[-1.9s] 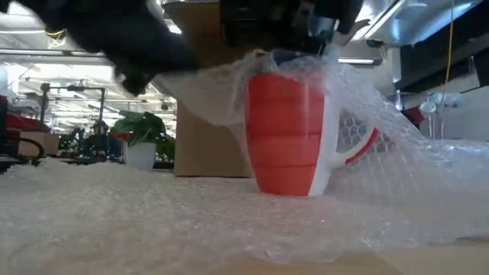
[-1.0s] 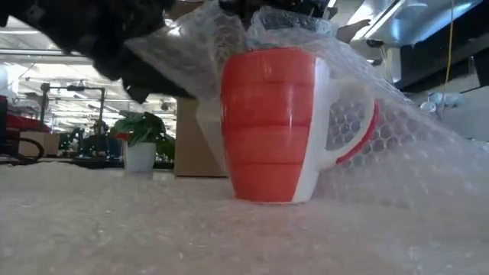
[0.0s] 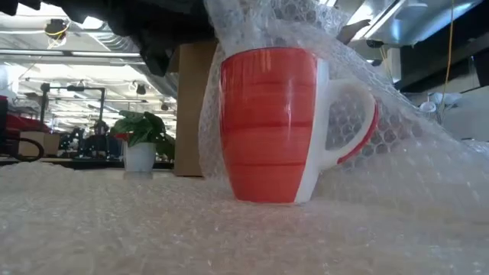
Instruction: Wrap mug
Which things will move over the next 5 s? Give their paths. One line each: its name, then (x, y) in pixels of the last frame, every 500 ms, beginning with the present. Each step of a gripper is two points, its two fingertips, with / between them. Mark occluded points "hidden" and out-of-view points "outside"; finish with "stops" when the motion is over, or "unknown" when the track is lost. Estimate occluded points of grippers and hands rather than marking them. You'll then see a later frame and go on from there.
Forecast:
red and white mug: (280, 125) (282, 124) (282, 125) (287, 122) (285, 121) (287, 129) (274, 130) stops
bubble wrap sheet: (261, 191) (261, 191) (261, 192) (263, 191) (262, 192) (249, 190) (242, 189) stops
left gripper: (248, 34)/(246, 21) (241, 15)/(237, 6) (159, 80)/(161, 70) (176, 138)/(180, 129) (202, 125)/(208, 115) (199, 114)/(203, 101) (207, 79)/(209, 68) (224, 56)/(227, 42) (238, 66)/(240, 53) (238, 66)/(239, 57) (178, 78)/(180, 70)
right gripper: (275, 63)/(287, 60) (277, 63)/(289, 60) (277, 65)/(289, 62) (279, 61)/(291, 58) (277, 62)/(289, 59) (277, 86)/(290, 83) (269, 79)/(282, 76) (267, 74)/(280, 71) (261, 60)/(272, 57) (264, 76)/(277, 73) (268, 81)/(280, 78)

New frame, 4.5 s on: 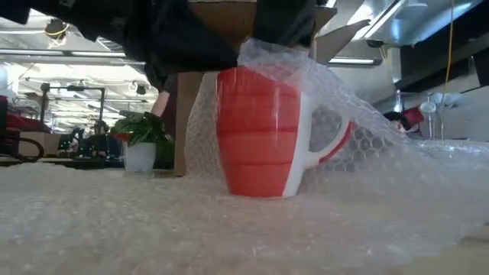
bubble wrap sheet: (241, 191) (241, 191) (241, 191) (241, 191) (241, 191) (240, 190) (228, 183) (207, 168) (195, 156) (195, 153) (197, 152)
left gripper: (238, 66)/(239, 57) (178, 78)/(180, 70) (119, 89)/(121, 82) (60, 100)/(62, 94) (29, 143)/(35, 136) (19, 163)/(29, 155) (58, 132)/(70, 121) (122, 71)/(131, 62) (183, 34)/(190, 27) (219, 35)/(225, 28) (229, 37)/(236, 29)
right gripper: (264, 76)/(277, 73) (268, 81)/(280, 78) (271, 86)/(283, 83) (275, 90)/(286, 87) (275, 90)/(286, 87) (273, 90)/(284, 87) (268, 89)/(278, 86) (260, 87)/(272, 84) (252, 76)/(263, 73) (247, 48)/(257, 45) (259, 20)/(269, 16)

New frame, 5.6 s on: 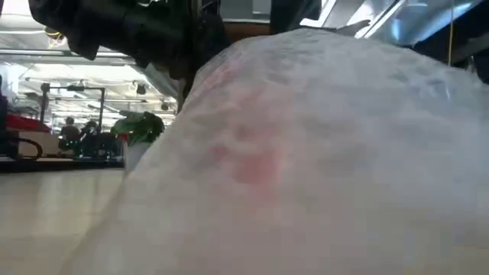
red and white mug: (261, 130) (261, 130) (261, 130) (261, 130) (261, 130) (259, 130) (255, 130) (250, 130) (243, 130) (226, 131) (203, 134)
bubble wrap sheet: (289, 162) (287, 162) (274, 163) (266, 163) (277, 158) (286, 158) (270, 164) (266, 165) (271, 162) (170, 141) (174, 121)
left gripper: (237, 76)/(246, 70) (237, 80)/(246, 74) (238, 82)/(247, 76) (237, 84)/(247, 78) (226, 86)/(237, 80) (195, 91)/(208, 86) (169, 81)/(178, 75) (156, 83)/(158, 68) (153, 93)/(146, 64) (157, 88)/(151, 70) (185, 62)/(181, 40)
right gripper: (274, 50)/(284, 47) (261, 47)/(272, 44) (249, 40)/(260, 36) (241, 42)/(254, 38) (253, 75)/(267, 72) (248, 77)/(262, 74) (243, 78)/(257, 74) (235, 81)/(249, 78) (225, 86)/(238, 82) (210, 88)/(223, 86) (199, 86)/(212, 82)

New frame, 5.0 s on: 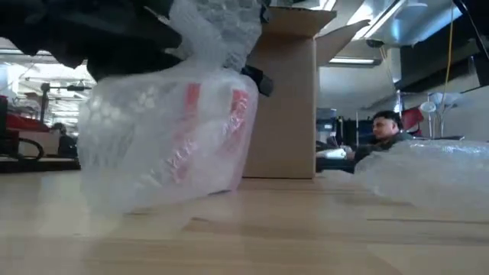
red and white mug: (203, 134) (206, 133) (208, 133) (211, 132) (209, 132) (211, 132) (194, 132) (161, 134) (170, 135) (179, 136) (194, 137)
bubble wrap sheet: (174, 121) (175, 117) (176, 114) (176, 112) (188, 123) (205, 134) (186, 135) (128, 138) (141, 134) (162, 132) (188, 131)
left gripper: (185, 62)/(181, 40) (192, 63)/(188, 41) (194, 66)/(194, 47) (195, 70)/(199, 54) (174, 59)/(181, 45) (130, 42)/(132, 27) (107, 90)/(97, 62) (112, 103)/(115, 90) (132, 94)/(134, 76) (145, 84)/(150, 69) (157, 98)/(167, 82)
right gripper: (199, 86)/(212, 82) (208, 72)/(221, 70) (214, 45)/(227, 45) (219, 15)/(231, 18) (217, 44)/(229, 42) (201, 83)/(214, 83) (185, 93)/(198, 94) (153, 98)/(166, 101) (158, 100)/(171, 103) (165, 90)/(178, 93) (182, 64)/(193, 64)

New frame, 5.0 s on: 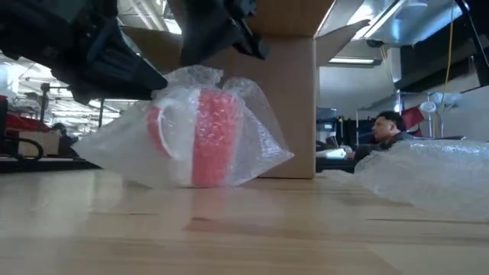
red and white mug: (194, 137) (197, 137) (200, 137) (205, 137) (211, 138) (213, 137) (215, 132) (170, 131) (168, 131) (171, 130) (174, 130)
bubble wrap sheet: (188, 131) (191, 131) (193, 132) (185, 133) (187, 137) (194, 138) (194, 135) (162, 133) (182, 128) (193, 127) (205, 125)
left gripper: (157, 98)/(167, 82) (160, 99)/(171, 85) (159, 98)/(170, 85) (144, 88)/(150, 77) (115, 67)/(118, 60) (82, 60)/(84, 53) (70, 66)/(73, 57) (89, 105)/(95, 93) (131, 76)/(141, 60) (134, 77)/(143, 61) (137, 77)/(146, 63)
right gripper: (182, 64)/(193, 64) (174, 67)/(185, 67) (172, 71)/(182, 71) (191, 81)/(201, 79) (208, 98)/(222, 98) (209, 108)/(223, 108) (208, 101)/(223, 101) (170, 99)/(185, 101) (170, 98)/(185, 99) (209, 85)/(223, 85) (249, 72)/(260, 71)

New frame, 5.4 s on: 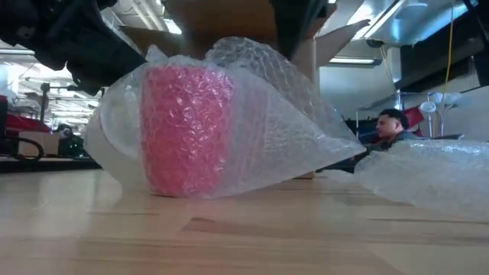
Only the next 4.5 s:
red and white mug: (176, 130) (186, 128) (193, 126) (190, 127) (186, 128) (186, 128) (189, 128) (192, 128) stops
bubble wrap sheet: (214, 124) (218, 123) (221, 122) (217, 123) (214, 124) (216, 123) (221, 121) (227, 120) (227, 123) (228, 125)
left gripper: (139, 78)/(148, 65) (131, 77)/(140, 65) (125, 76)/(134, 65) (133, 74)/(142, 62) (141, 71)/(150, 60) (146, 71)/(156, 59) (151, 71)/(161, 59) stops
right gripper: (281, 61)/(290, 60) (311, 64)/(323, 65) (335, 68)/(348, 71) (336, 78)/(347, 80) (337, 88)/(346, 90) (323, 78)/(331, 81) (298, 55)/(307, 60) (274, 32)/(283, 39) (291, 54)/(300, 60) (298, 63)/(308, 69)

